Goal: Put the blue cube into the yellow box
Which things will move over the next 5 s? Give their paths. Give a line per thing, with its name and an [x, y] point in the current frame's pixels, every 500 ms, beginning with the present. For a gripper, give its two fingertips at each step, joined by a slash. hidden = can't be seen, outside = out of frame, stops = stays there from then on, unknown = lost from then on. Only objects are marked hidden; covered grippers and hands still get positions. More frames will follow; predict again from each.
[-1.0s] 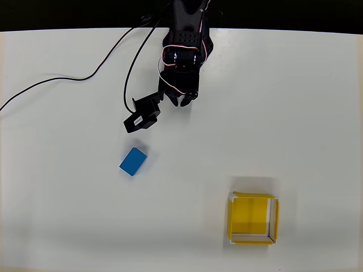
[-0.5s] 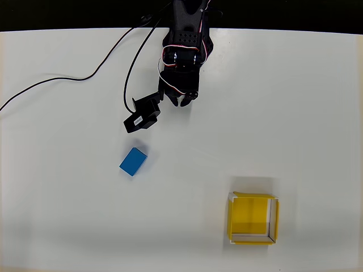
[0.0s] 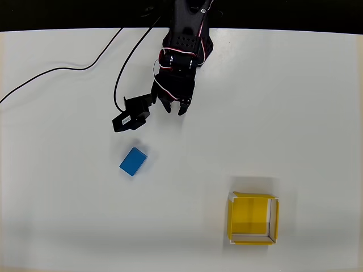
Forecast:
blue cube: [133, 162] [133, 162] [133, 162] [133, 161] [132, 161] [131, 161] [130, 161] [143, 176] [176, 216] [235, 234] [262, 233]
gripper: [169, 113]/[176, 115] [133, 143]/[148, 156] [123, 149]/[142, 169] [120, 156]/[140, 174] [120, 158]/[137, 174] [120, 163]/[134, 173] [126, 158]/[138, 166] [122, 169]/[136, 175] [152, 221]/[169, 223] [234, 255]/[251, 249] [261, 240]/[276, 233]

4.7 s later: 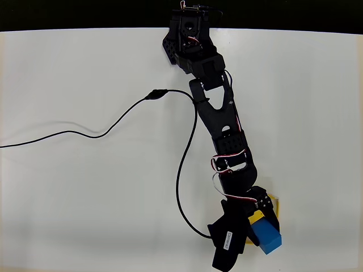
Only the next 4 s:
blue cube: [266, 236] [260, 231] [254, 226] [249, 223] stops
gripper: [259, 248]/[274, 241] [258, 238]/[273, 231] [247, 236]/[262, 231] [246, 234]/[266, 226] [238, 240]/[249, 236] [186, 214]/[186, 214] [192, 169]/[192, 169] [177, 139]/[177, 139] [178, 107]/[178, 107]

